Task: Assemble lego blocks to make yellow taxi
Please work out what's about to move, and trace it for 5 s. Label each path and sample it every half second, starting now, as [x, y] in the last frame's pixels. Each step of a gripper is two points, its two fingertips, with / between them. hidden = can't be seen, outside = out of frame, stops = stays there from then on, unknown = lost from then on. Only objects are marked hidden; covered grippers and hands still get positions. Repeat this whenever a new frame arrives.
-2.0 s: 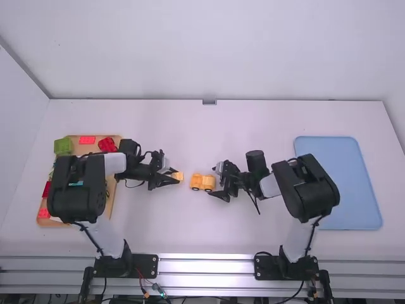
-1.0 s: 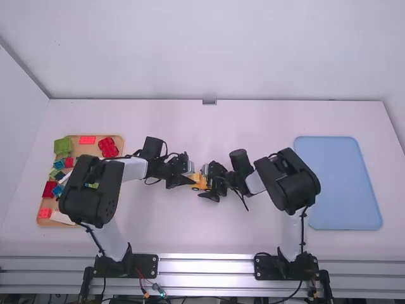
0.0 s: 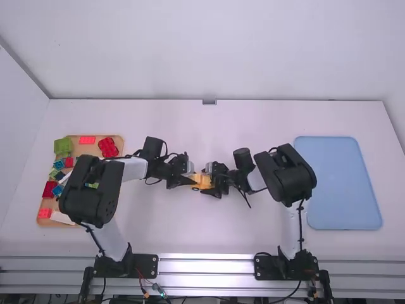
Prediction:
robot's left gripper: [196, 175]/[196, 181] [196, 176]/[196, 182] [199, 176]/[199, 182] [201, 175]/[201, 188] [198, 175]/[198, 186] stops

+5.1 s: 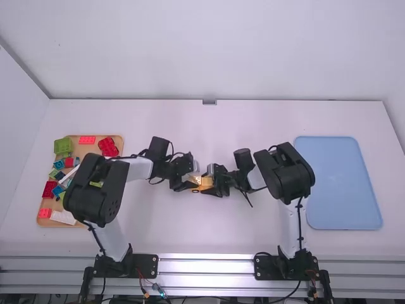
robot's left gripper: [196, 170]/[197, 186] [197, 170]/[199, 186] [196, 173]/[198, 183] [195, 173]/[197, 182] [196, 173]/[197, 180] [195, 174]/[197, 180] [198, 174]/[199, 181] stops

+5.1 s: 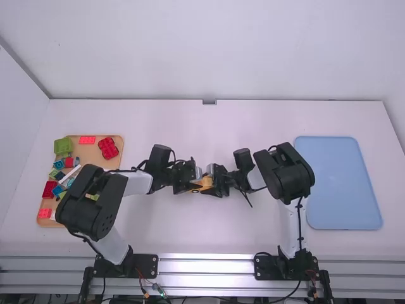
small yellow lego brick: [197, 182] [184, 183] [177, 184] [174, 185] [172, 185] [173, 185] [173, 185] [174, 183] [175, 182] [175, 184] [175, 179]
robot's left gripper: [200, 175]/[201, 185] [199, 167]/[202, 191] [167, 166]/[171, 188] [170, 168]/[170, 191] [172, 174]/[169, 194] [180, 178]/[178, 193] [175, 177]/[173, 190] [175, 179]/[174, 186] [175, 177]/[174, 189] [175, 180]/[175, 186] [175, 176]/[174, 182]
robot's right gripper: [201, 191]/[201, 177] [201, 191]/[201, 177] [202, 192]/[201, 177] [201, 193]/[203, 172] [207, 186]/[211, 161] [210, 187]/[216, 161] stops

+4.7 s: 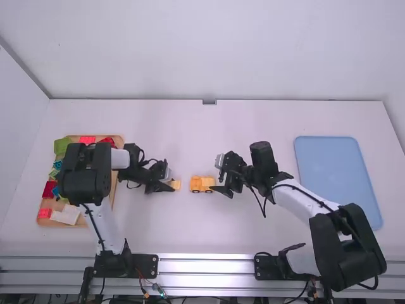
small yellow lego brick: [175, 184] [176, 176] [182, 178] [188, 180] [193, 181] [194, 181] [195, 181] stops
robot's left gripper: [175, 182]/[174, 188] [176, 174]/[175, 179] [182, 177]/[182, 182] [191, 177]/[191, 183] [193, 179]/[193, 184] [194, 179]/[194, 184] [196, 180]/[196, 185] [197, 178]/[197, 183] [199, 177]/[199, 183] [201, 177]/[201, 189] [199, 179]/[199, 184]
robot's right gripper: [210, 187]/[216, 161] [209, 186]/[214, 162] [207, 190]/[211, 167] [205, 193]/[207, 171] [203, 196]/[204, 172] [200, 194]/[200, 174] [200, 190]/[201, 175] [201, 191]/[202, 177] stops

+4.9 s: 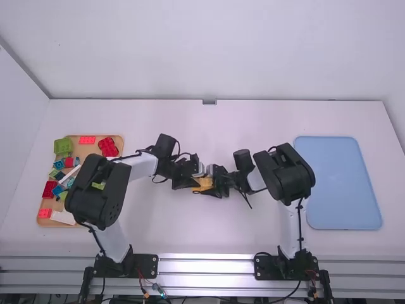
robot's left gripper: [199, 178]/[199, 185] [199, 177]/[199, 185] [200, 177]/[200, 186] [198, 177]/[198, 177] [199, 181]/[199, 181] [201, 182]/[201, 182] [199, 184]/[199, 184] [189, 158]/[190, 181] [167, 145]/[175, 164] [139, 152]/[157, 151] [75, 189]/[95, 169]
robot's right gripper: [201, 192]/[201, 178] [201, 192]/[201, 178] [201, 192]/[201, 178] [201, 192]/[201, 178] [201, 192]/[201, 178] [202, 191]/[202, 178] [201, 192]/[201, 179] [201, 192]/[201, 178] [202, 196]/[204, 174] [215, 188]/[223, 165] [215, 175]/[223, 151]

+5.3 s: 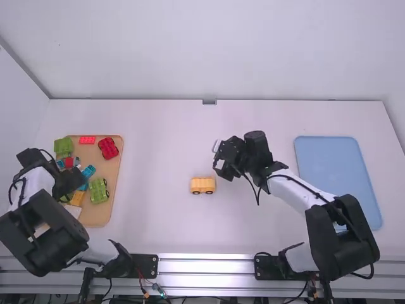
long yellow lego brick: [78, 198] [78, 198] [78, 198] [79, 198] [80, 199] hidden hidden hidden [162, 168] [173, 182] [175, 186]
robot's left gripper: [59, 199]/[83, 181] [60, 193]/[86, 182] [62, 193]/[85, 188] [69, 192]/[85, 190] [76, 197]/[88, 195] [81, 199]/[87, 198] [82, 184]/[87, 183] [114, 154]/[120, 155] [156, 165]/[158, 169] [174, 180]/[174, 185] [174, 177]/[173, 194]
robot's right gripper: [214, 168]/[223, 143] [216, 163]/[227, 139] [216, 162]/[227, 138] [217, 164]/[227, 140] [217, 164]/[227, 140] [217, 164]/[227, 140] [217, 164]/[227, 140] [217, 165]/[228, 142] [226, 169]/[236, 147] [228, 162]/[239, 140] [229, 166]/[240, 145]

